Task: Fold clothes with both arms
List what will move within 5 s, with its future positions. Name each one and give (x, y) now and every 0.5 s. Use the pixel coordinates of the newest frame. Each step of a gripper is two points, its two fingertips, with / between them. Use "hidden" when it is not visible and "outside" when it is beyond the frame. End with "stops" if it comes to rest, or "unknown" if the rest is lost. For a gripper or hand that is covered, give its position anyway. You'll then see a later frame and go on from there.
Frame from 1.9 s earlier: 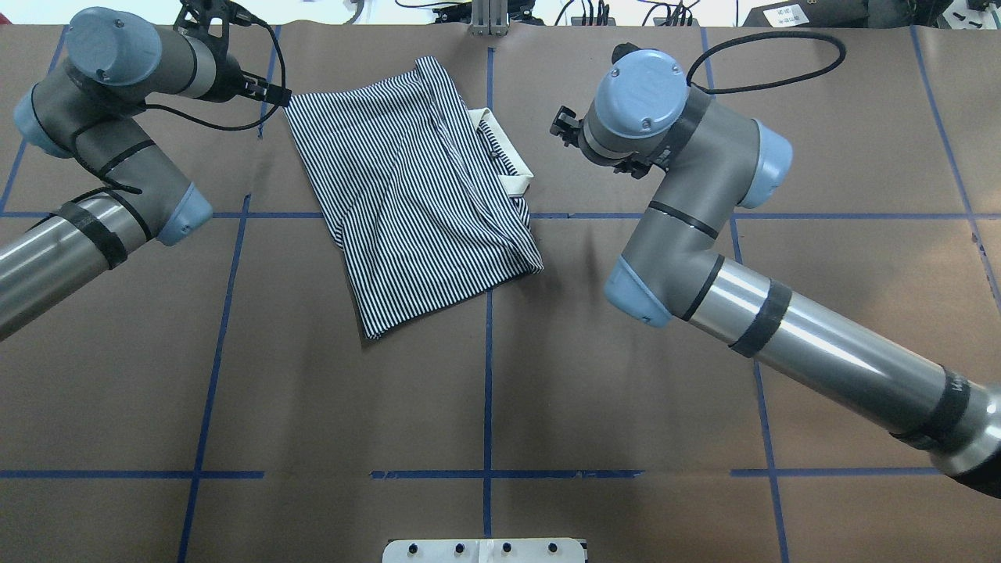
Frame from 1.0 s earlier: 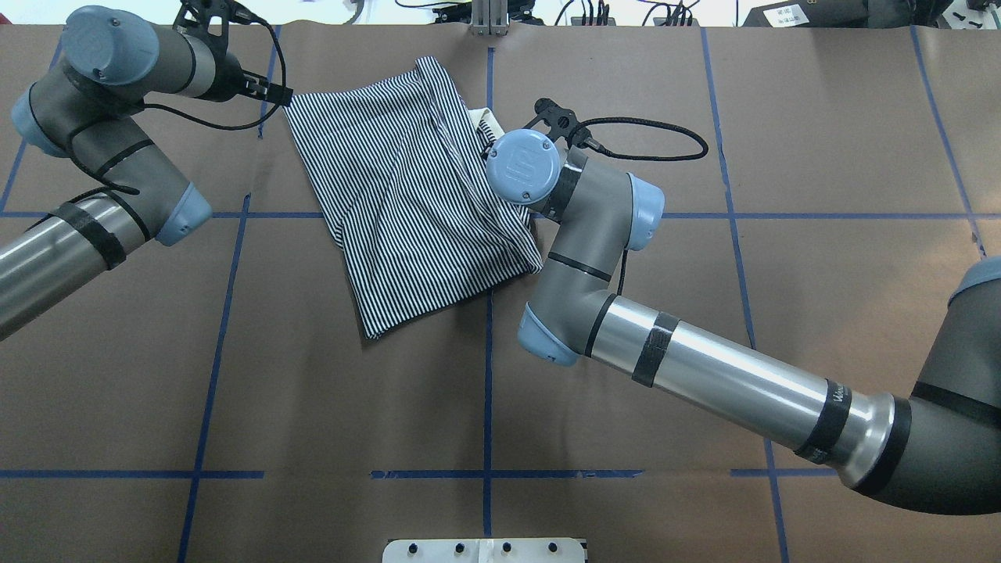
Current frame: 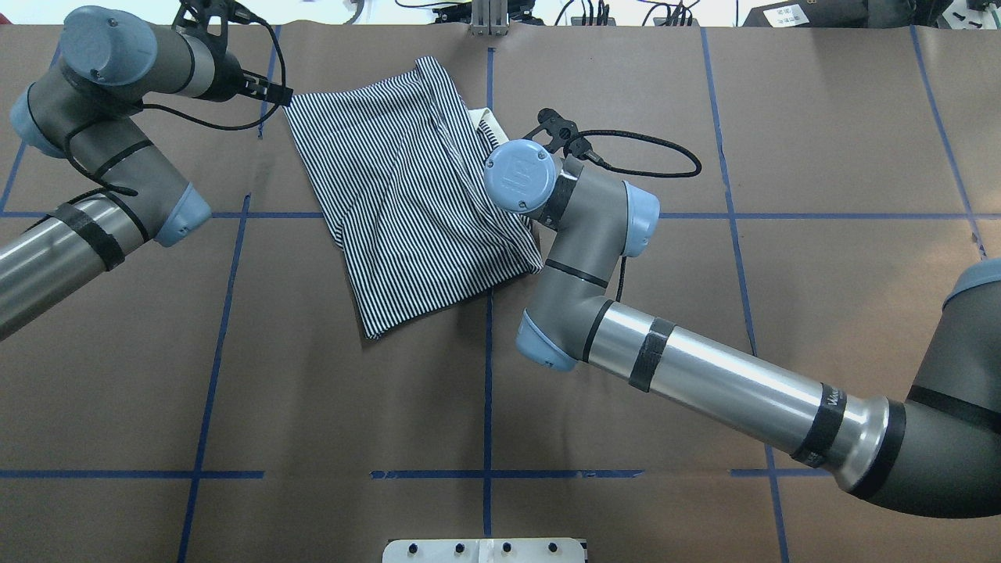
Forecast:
striped shirt: (411, 191) (411, 191) (422, 197) (461, 220) (478, 229) (495, 237) stops
robot's left gripper: (241, 78)/(289, 97) (239, 77)/(288, 96) (239, 77)/(288, 97) (244, 81)/(292, 100) (248, 84)/(296, 104) (250, 86)/(298, 106) (252, 90)/(300, 109) (254, 91)/(301, 111) (254, 91)/(301, 111) (257, 93)/(304, 113) (260, 97)/(307, 117)
robot's right gripper: (516, 180)/(533, 195) (514, 179)/(515, 180) (528, 187)/(529, 188) (576, 239)/(577, 240) (604, 261)/(604, 261) (595, 257)/(625, 276) (575, 252)/(631, 271) (570, 233)/(626, 253) (559, 223)/(621, 227) (565, 273)/(625, 257) (562, 326)/(607, 306)

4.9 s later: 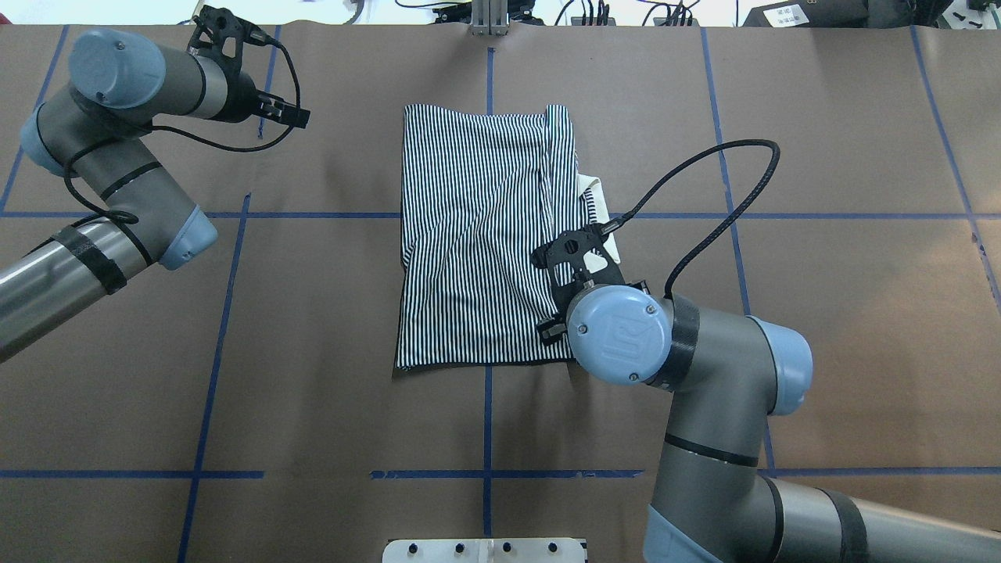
robot's right gripper: (563, 316)/(613, 295) (562, 350)/(596, 333) (572, 353)/(596, 341) (590, 329)/(591, 329) (618, 332)/(619, 332) (602, 366)/(623, 362) (586, 344)/(648, 334) (564, 274)/(622, 263) (552, 259)/(606, 248) (561, 263)/(614, 249) (586, 251)/(639, 233)

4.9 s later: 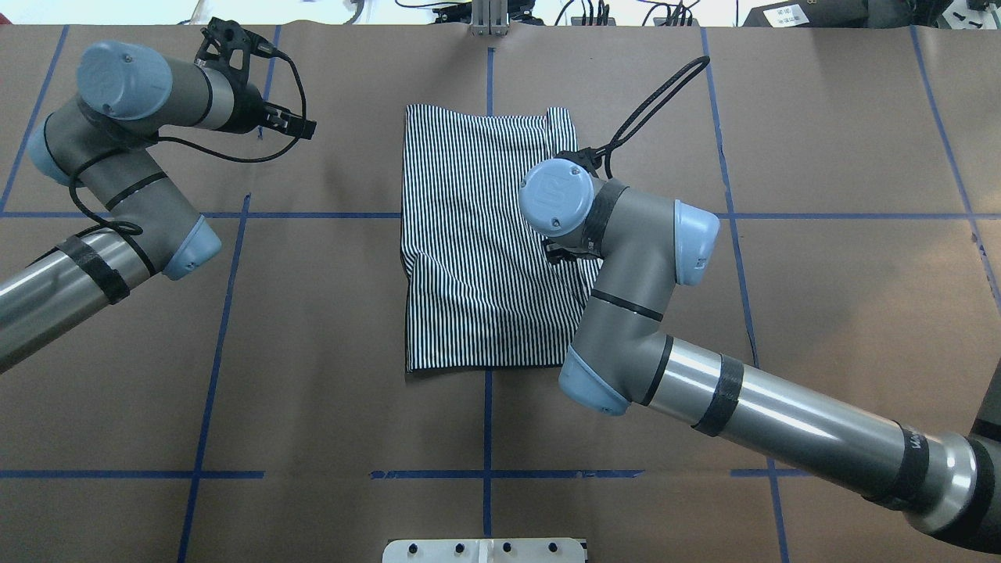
robot's left gripper: (267, 108)/(313, 128) (268, 108)/(314, 128) (269, 108)/(315, 128) (271, 104)/(317, 125) (274, 98)/(321, 120) (274, 97)/(320, 118) (275, 97)/(322, 118) (279, 96)/(326, 118) (293, 127)/(342, 141) (339, 238)/(388, 236) (379, 326)/(417, 309)
robot's right gripper: (579, 255)/(632, 238) (637, 243)/(691, 222) (662, 225)/(718, 201) (592, 196)/(646, 182) (548, 177)/(601, 168) (556, 176)/(608, 165) (602, 162)/(653, 145) (645, 152)/(696, 132) (645, 162)/(699, 160) (661, 201)/(708, 223) (661, 221)/(700, 251)

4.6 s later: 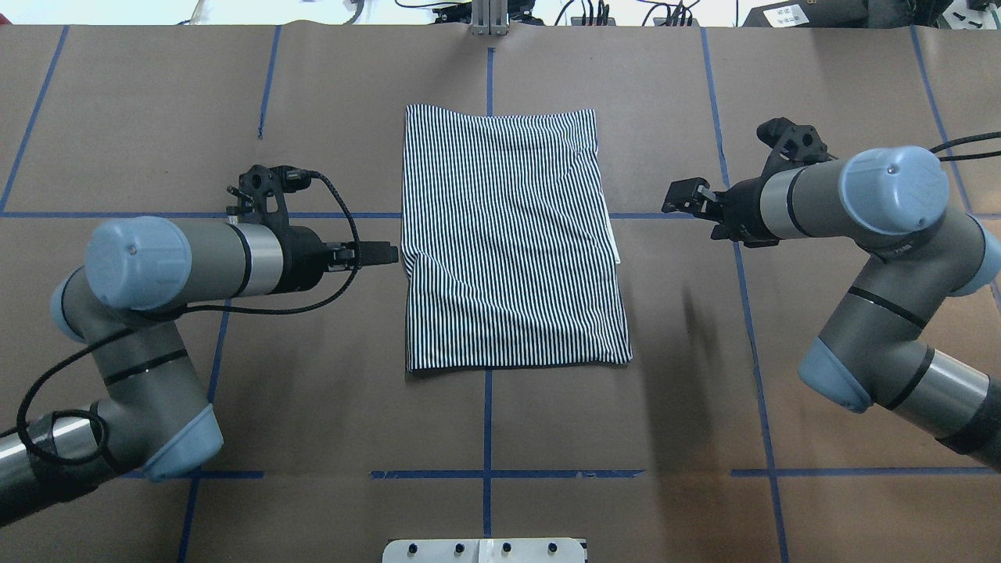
robot's left gripper: (348, 260)/(397, 255) (387, 335)/(418, 320) (400, 352)/(426, 338) (406, 359)/(433, 345) (407, 361)/(434, 347) (407, 364)/(434, 350) (410, 370)/(435, 358) (424, 364)/(425, 363) (427, 362)/(428, 361) (433, 362)/(434, 361) (436, 362)/(438, 362)
robot's right gripper: (664, 207)/(709, 232) (660, 222)/(699, 253) (660, 220)/(699, 252) (660, 220)/(699, 252) (660, 220)/(700, 252) (660, 220)/(700, 252) (660, 220)/(700, 252) (659, 221)/(699, 253) (621, 231)/(663, 265) (581, 281)/(618, 312) (581, 314)/(615, 342)

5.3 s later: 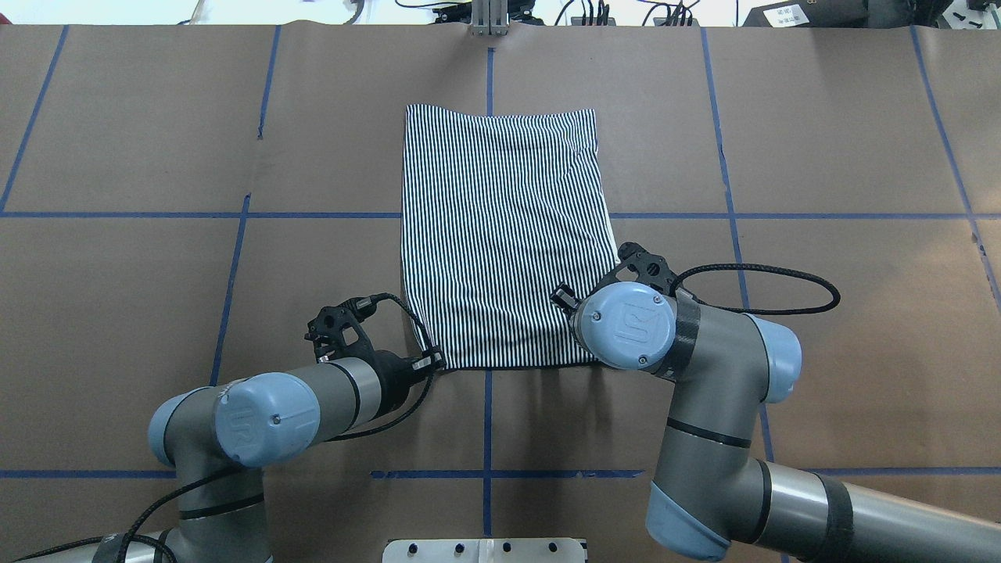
striped shirt: (510, 241) (510, 241) (510, 241) (506, 258) (502, 276) (500, 304) (499, 309) (497, 293) stops
robot's left gripper: (437, 363)/(438, 362) (437, 363)/(438, 362) (437, 363)/(438, 363) (437, 362)/(438, 362) (441, 365)/(443, 364) (412, 386)/(413, 386) (400, 310)/(402, 310) (407, 227)/(408, 227) (410, 222)/(412, 222) (385, 206)/(411, 205) (317, 167)/(371, 179)
robot's right gripper: (571, 311)/(605, 338) (568, 310)/(601, 337) (564, 311)/(590, 334) (572, 323)/(574, 324) (564, 315)/(566, 316) (577, 349)/(579, 350) (565, 323)/(567, 324) (547, 249)/(548, 250) (543, 228)/(545, 230) (536, 209)/(566, 227) (506, 215)/(559, 240)

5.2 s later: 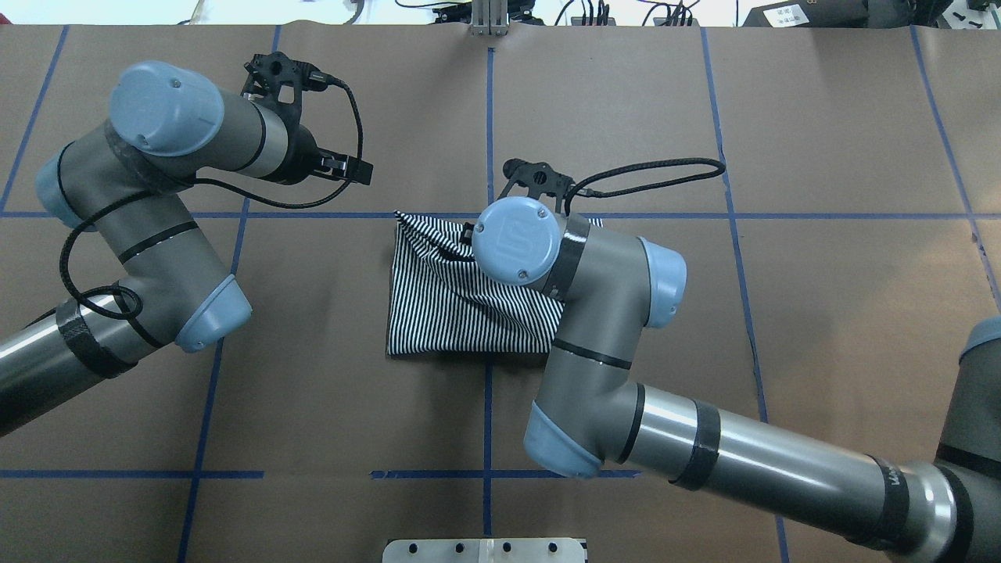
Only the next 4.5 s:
robot's right gripper: (488, 242)/(543, 262) (460, 281)/(518, 287) (466, 269)/(521, 269) (485, 208)/(538, 209) (489, 156)/(542, 162) (477, 185)/(532, 194) (492, 217)/(534, 226) (515, 223)/(543, 229) (513, 225)/(541, 230) (508, 242)/(531, 246)

